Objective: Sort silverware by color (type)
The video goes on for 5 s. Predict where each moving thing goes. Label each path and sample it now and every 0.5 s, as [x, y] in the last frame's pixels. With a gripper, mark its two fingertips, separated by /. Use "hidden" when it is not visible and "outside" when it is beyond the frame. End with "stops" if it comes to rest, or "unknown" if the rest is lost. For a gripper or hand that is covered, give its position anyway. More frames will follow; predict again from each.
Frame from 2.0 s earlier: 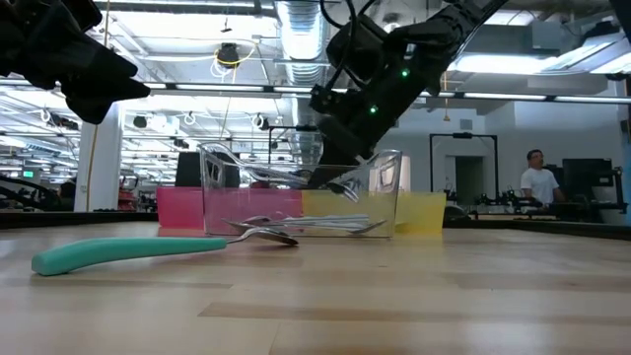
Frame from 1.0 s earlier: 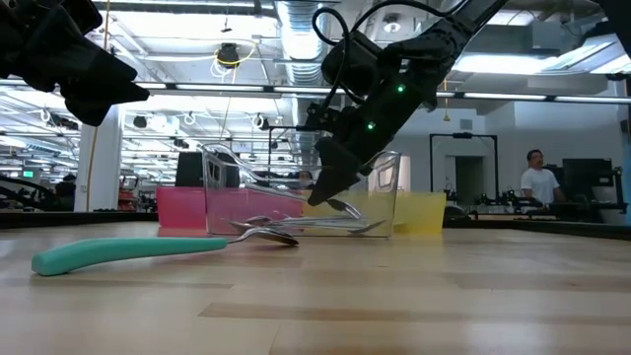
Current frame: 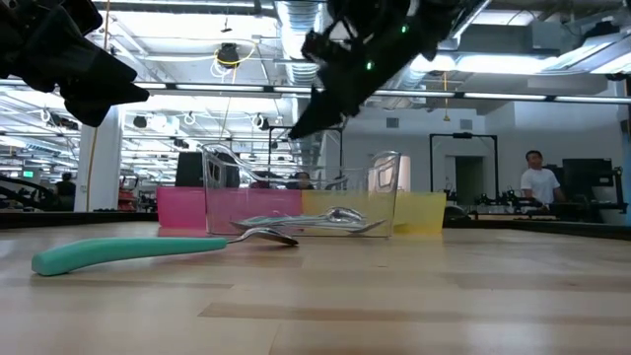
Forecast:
teal-handled spoon: [158, 248] [158, 248] [158, 248] [158, 248] [158, 248] [169, 248] [206, 268] [275, 281] [290, 283] [454, 274] [504, 271]
robot's right gripper: [291, 139]/[295, 139] [250, 47]/[248, 53] [219, 68]/[214, 75] [219, 153]/[215, 152] [237, 207]/[232, 202] [254, 230]/[248, 224] [291, 253]/[278, 246] [310, 211]/[286, 205] [316, 202]/[286, 196] [332, 247]/[299, 239] [298, 218]/[282, 214]

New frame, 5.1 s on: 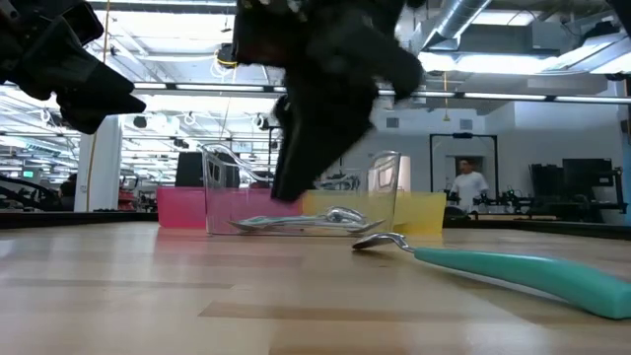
teal-handled spoon: [507, 271] [507, 271] [507, 271] [506, 271] [504, 268] [503, 262] [486, 256] [404, 187] [356, 114] [355, 67] [300, 71]
robot's left gripper: [141, 105]/[131, 89] [141, 106]/[131, 91] [144, 108]/[135, 95] [144, 109]/[135, 95] [144, 109]/[135, 95] [146, 109]/[139, 96] [146, 111]/[139, 99] [145, 116]/[138, 105] [142, 123]/[135, 113] [143, 123]/[137, 114] [147, 120]/[143, 113]
robot's right gripper: [290, 201]/[282, 199] [392, 185]/[402, 184] [394, 210]/[413, 207] [399, 223]/[421, 219] [390, 259]/[413, 255] [397, 257]/[402, 256] [383, 250]/[386, 249] [325, 182]/[325, 182] [293, 94]/[293, 94] [324, 55]/[324, 56] [278, 63]/[279, 63]

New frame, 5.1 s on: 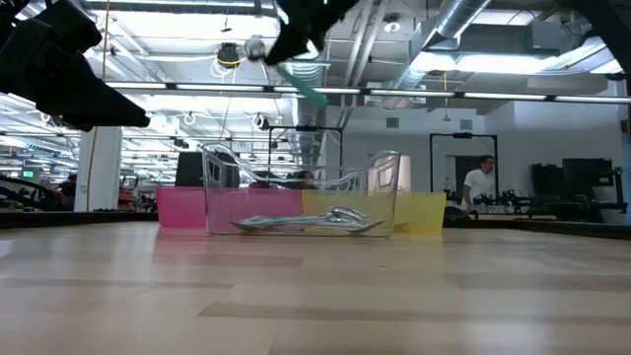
teal-handled spoon: [286, 74] [271, 126] [267, 143] [263, 157] [263, 164] [263, 171] [263, 174] [264, 178] [266, 185] [266, 190] hidden
robot's left gripper: [147, 120]/[143, 114] [143, 132]/[139, 128] [142, 133]/[139, 130] [143, 133]/[139, 130] [143, 132]/[140, 129] [144, 132]/[141, 128] [142, 134]/[139, 132] [143, 133]/[141, 130] [143, 133]/[141, 130] [143, 133]/[141, 130] [142, 139]/[140, 137]
robot's right gripper: [270, 62]/[270, 62] [259, 115]/[260, 115] [250, 137]/[250, 137] [251, 140]/[251, 140] [257, 127]/[257, 127] [249, 148]/[250, 148] [253, 159]/[254, 159] [247, 170]/[247, 170] [249, 172]/[249, 172] stops

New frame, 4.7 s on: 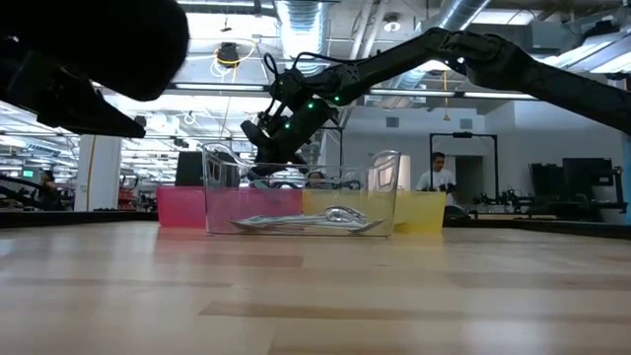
robot's left gripper: [143, 133]/[141, 130] [142, 140]/[140, 138] [142, 140]/[140, 138] [142, 140]/[140, 138] [142, 140]/[140, 138] [139, 144]/[135, 140] [80, 52]/[37, 19] [23, 10]/outside outside outside outside
robot's right gripper: [250, 176]/[251, 176] [247, 176]/[247, 176] [249, 188]/[249, 188] [250, 189]/[251, 189] [247, 187]/[252, 188] [241, 179]/[245, 180] [279, 69]/[282, 74] outside/[316, 7] outside outside outside

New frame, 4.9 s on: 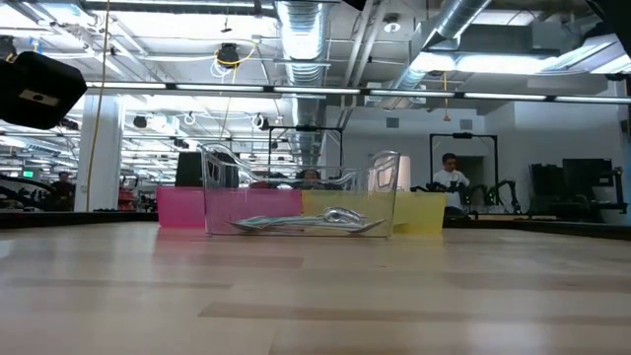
robot's right gripper: outside outside outside outside outside outside/[446, 8] [452, 5]/[446, 15] [450, 7]/[444, 16] [443, 24]/[438, 33] stops

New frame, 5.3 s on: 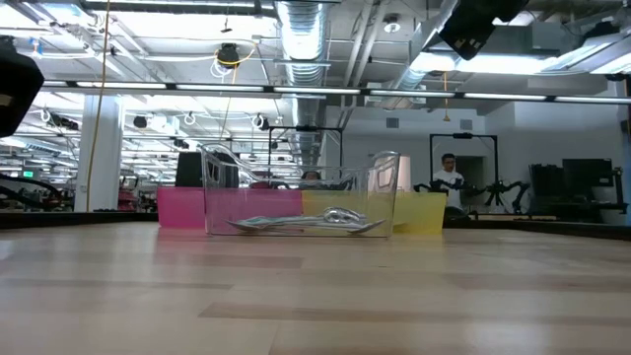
robot's right gripper: [446, 27]/[441, 36] [446, 28]/[441, 37] [445, 28]/[441, 36] [440, 27]/[435, 35] [435, 22]/[431, 30] [434, 21]/[430, 30] [428, 12]/[424, 22] stops

